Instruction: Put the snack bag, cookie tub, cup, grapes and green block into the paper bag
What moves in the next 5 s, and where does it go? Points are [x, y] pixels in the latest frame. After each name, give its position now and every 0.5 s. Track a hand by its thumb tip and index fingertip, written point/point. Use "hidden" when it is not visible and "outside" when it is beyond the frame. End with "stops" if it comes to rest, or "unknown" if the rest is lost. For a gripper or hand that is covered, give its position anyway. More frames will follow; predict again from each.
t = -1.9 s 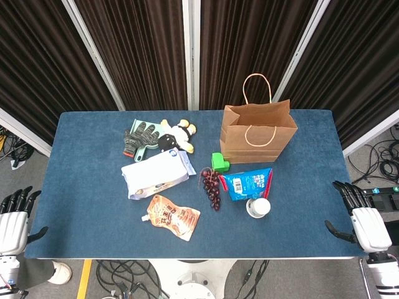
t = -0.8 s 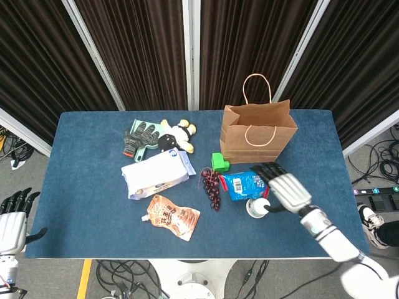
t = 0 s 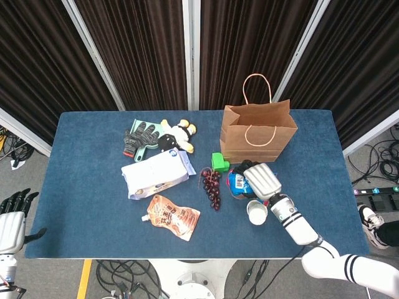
blue snack bag: [246, 186] [257, 156] [262, 119] [262, 88] [251, 98] [247, 103] [251, 126] hidden hidden hidden hidden
white paper cup: [257, 212] [247, 221] [241, 225] stops
right robot hand: [243, 195]/[233, 171] [253, 168]/[248, 138] [254, 130]/[253, 99] [249, 93]/[253, 64] [247, 107]/[244, 78] [246, 117]/[239, 84] [254, 119]/[253, 78] [275, 152]/[269, 114] [280, 189]/[266, 153] [262, 202]/[242, 169] [248, 200]/[230, 173]

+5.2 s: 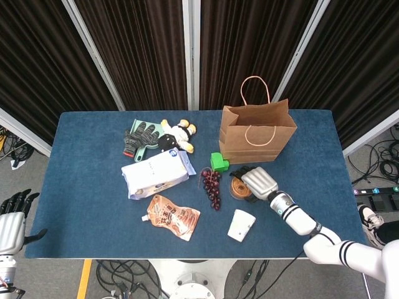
clear cookie tub: [241, 187] [249, 166] [262, 120] [275, 103] [269, 110] [267, 115] hidden hidden hidden hidden hidden
white paper cup: [241, 225] [241, 225] [241, 225] [241, 225] [241, 225] [241, 225] [241, 225] [241, 225] [241, 225] [241, 225] [240, 214]
right robot hand: [246, 199]/[230, 174] [254, 183]/[241, 153] [264, 138]/[259, 101] [272, 118]/[271, 84] [268, 124]/[266, 90] [268, 129]/[267, 89] [279, 138]/[276, 98] [280, 173]/[269, 138] [267, 220]/[241, 191] [243, 233]/[221, 217] [241, 223]/[226, 210]

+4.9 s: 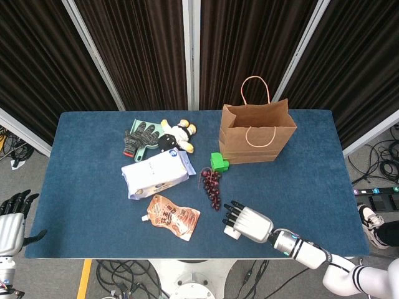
white paper cup: [239, 224] [243, 176] [256, 131] [259, 112] [251, 121] [241, 134] hidden hidden hidden hidden hidden
bunch of dark red grapes: [211, 188] [211, 188] [211, 188] [211, 188] [211, 188] [211, 188] [211, 188] [211, 188] [211, 189] [212, 192] [232, 181]
right robot hand: [240, 232]/[223, 221] [246, 188]/[236, 166] [255, 143]/[251, 120] [256, 124]/[254, 97] [257, 126]/[256, 89] [267, 151]/[263, 114] [264, 191]/[249, 164] [233, 207]/[208, 180] [220, 200]/[200, 179] [215, 195]/[203, 181] [237, 183]/[222, 167]

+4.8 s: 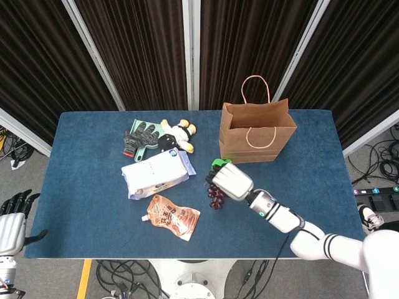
bunch of dark red grapes: [216, 190] [255, 166] [279, 121] [276, 114] [266, 125] stops
right robot hand: [220, 193]/[206, 179] [262, 168]/[246, 148] [281, 129]/[275, 104] [275, 121]/[269, 92] [266, 112]/[264, 82] [281, 139]/[276, 108] [277, 188]/[264, 163] [240, 189]/[219, 169] [221, 179]/[202, 163] [220, 177]/[205, 166] [216, 177]/[202, 169]

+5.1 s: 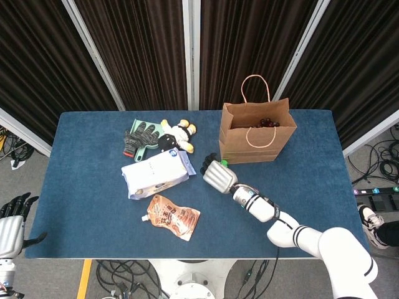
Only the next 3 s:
green block: [218, 167] [212, 172] [242, 134] [267, 111] [267, 108] [259, 125] [259, 131]
left robot hand: [47, 233]/[39, 197] [49, 231]/[42, 195] [49, 232]/[42, 195] [49, 232]/[42, 195] [49, 232]/[42, 195] [50, 230]/[44, 193] [52, 226]/[45, 190]
right robot hand: [215, 178]/[201, 170] [217, 183]/[201, 170] [243, 147]/[234, 124] [263, 125]/[260, 98] [263, 121]/[265, 91] [270, 124]/[273, 87] [306, 162]/[310, 126]

